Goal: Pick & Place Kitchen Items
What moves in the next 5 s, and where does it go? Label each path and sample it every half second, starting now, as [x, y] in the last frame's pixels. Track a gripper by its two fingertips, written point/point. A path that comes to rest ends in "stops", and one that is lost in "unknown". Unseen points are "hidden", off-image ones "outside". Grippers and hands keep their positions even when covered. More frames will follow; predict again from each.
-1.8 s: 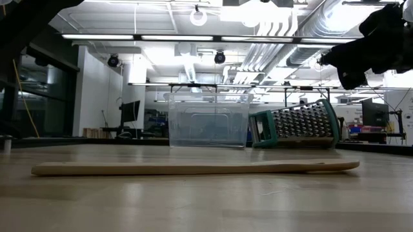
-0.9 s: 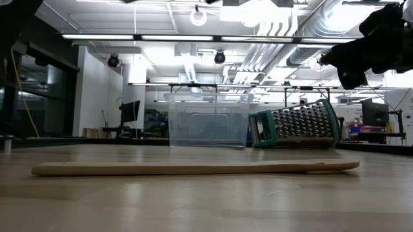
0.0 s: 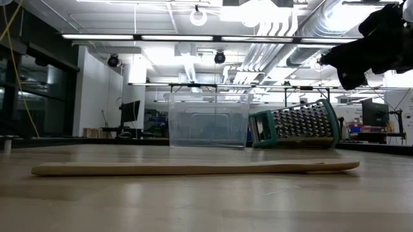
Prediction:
robot's left gripper: outside outside outside outside outside outside outside outside [212, 19]/outside [236, 69]/[250, 43] [232, 105]/[253, 92]

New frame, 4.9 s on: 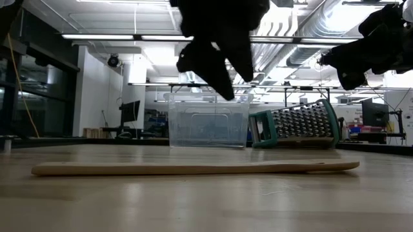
wooden spoon: [196, 168] [196, 168] [196, 168] [196, 168] [196, 168] [196, 168] [198, 168] [198, 168] [201, 155] [209, 123] [217, 65]
robot's left gripper: [235, 96]/[255, 80] [221, 143]/[243, 136] [212, 154]/[231, 152] [206, 155]/[219, 156] [199, 173]/[210, 183] [190, 188]/[197, 202] [190, 191]/[194, 199] [191, 192]/[194, 197] [197, 160]/[200, 163] [207, 130]/[210, 131] [215, 64]/[218, 61]

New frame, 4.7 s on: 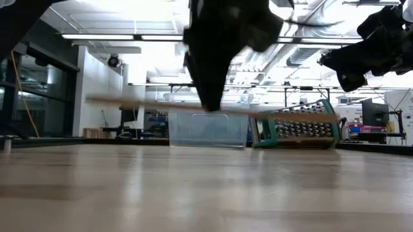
wooden spoon: [212, 110] [221, 34] [188, 6] hidden hidden hidden hidden hidden hidden hidden hidden
robot's left gripper: [212, 107]/[215, 106] [218, 39]/[221, 35] outside outside outside outside outside outside outside outside outside

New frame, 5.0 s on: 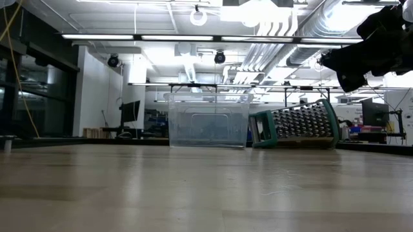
robot's left gripper: outside outside outside outside outside outside outside outside outside [213, 28]/[220, 16] [179, 68]/[183, 58]

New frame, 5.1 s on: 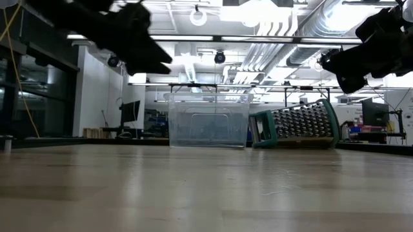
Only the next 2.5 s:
robot's left gripper: [171, 69]/[173, 59] [135, 59]/[129, 47] [115, 55]/[105, 40] [110, 62]/[99, 49] stops

